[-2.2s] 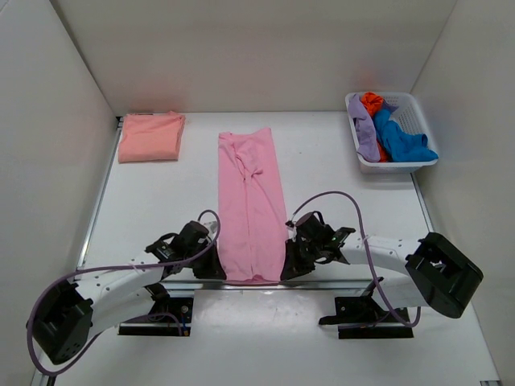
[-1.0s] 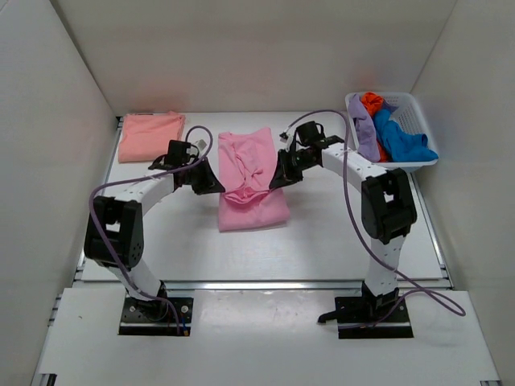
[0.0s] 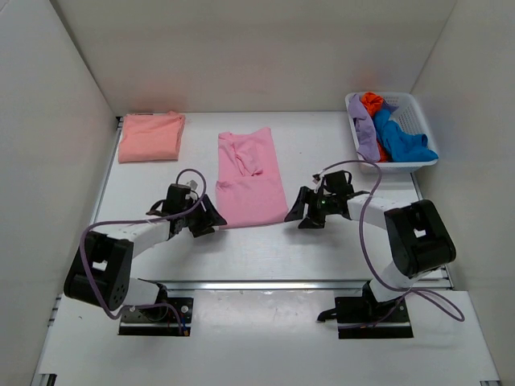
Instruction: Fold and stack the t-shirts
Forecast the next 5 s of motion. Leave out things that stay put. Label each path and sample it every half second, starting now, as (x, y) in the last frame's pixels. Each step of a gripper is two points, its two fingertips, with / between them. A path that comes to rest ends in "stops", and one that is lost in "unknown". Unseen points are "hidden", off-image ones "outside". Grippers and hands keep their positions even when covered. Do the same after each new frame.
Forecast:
pink t-shirt: (250, 180) (253, 187) (259, 199) (260, 203) (261, 205) (262, 210) (265, 218) (266, 203) (266, 182) stops
robot's left gripper: (214, 229)/(226, 222) (227, 224)/(227, 224) (215, 242)/(222, 238) (214, 252)/(223, 247) (225, 249)/(231, 246) (224, 256)/(224, 256) (226, 258)/(226, 258) (230, 217)/(230, 217) (235, 146)/(242, 140) (228, 163)/(237, 157) (236, 171)/(241, 169)
robot's right gripper: (286, 219)/(299, 225) (281, 217)/(283, 218) (284, 243)/(285, 243) (288, 247)/(290, 247) (290, 248)/(291, 249) (292, 254)/(293, 255) (298, 263)/(300, 264) (299, 227)/(300, 228) (297, 160)/(303, 164) (299, 167)/(309, 171) (293, 174)/(302, 177)

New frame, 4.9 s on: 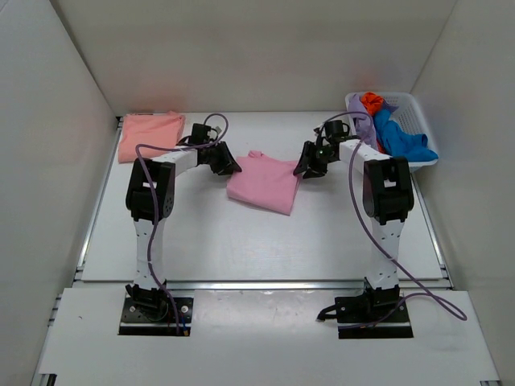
pink t-shirt: (266, 182) (266, 182) (266, 182) (266, 182) (266, 182) (276, 164) (277, 162) (268, 193) (265, 233) stops
robot's left gripper: (237, 172)/(240, 170) (238, 169)/(240, 168) (239, 168)/(239, 168) (240, 167)/(240, 167) (240, 168)/(240, 168) (243, 140)/(248, 136) (237, 167)/(245, 161) (246, 190)/(246, 190) (231, 243)/(234, 242) (223, 237)/(232, 234) (224, 233)/(238, 227)
robot's right gripper: (294, 174)/(303, 177) (295, 172)/(304, 174) (293, 167)/(301, 169) (290, 166)/(298, 167) (292, 167)/(294, 167) (303, 139)/(307, 140) (300, 160)/(315, 164) (293, 175)/(295, 176) (289, 237)/(291, 238) (296, 219)/(308, 221) (295, 219)/(314, 223)

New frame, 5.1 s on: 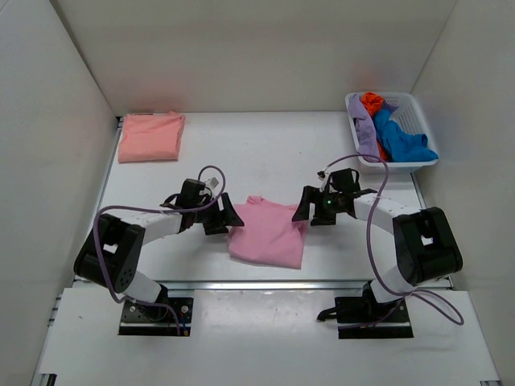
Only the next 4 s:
pink t-shirt: (268, 232) (272, 231) (254, 201) (230, 172) (194, 141) (161, 126) (156, 129) (154, 133) (154, 133)
robot's left gripper: (228, 230)/(243, 224) (249, 228)/(257, 225) (237, 192)/(237, 192) (211, 160)/(211, 160) (186, 124)/(186, 124) (144, 113)/(145, 113) (130, 123)/(139, 120) (142, 129)/(161, 117) (196, 188)/(217, 183)
robot's right gripper: (293, 219)/(311, 223) (290, 218)/(307, 222) (297, 218)/(313, 223) (298, 208)/(313, 212) (296, 208)/(310, 213) (291, 206)/(305, 211) (283, 207)/(297, 211) (291, 213)/(314, 218) (302, 222)/(326, 228)

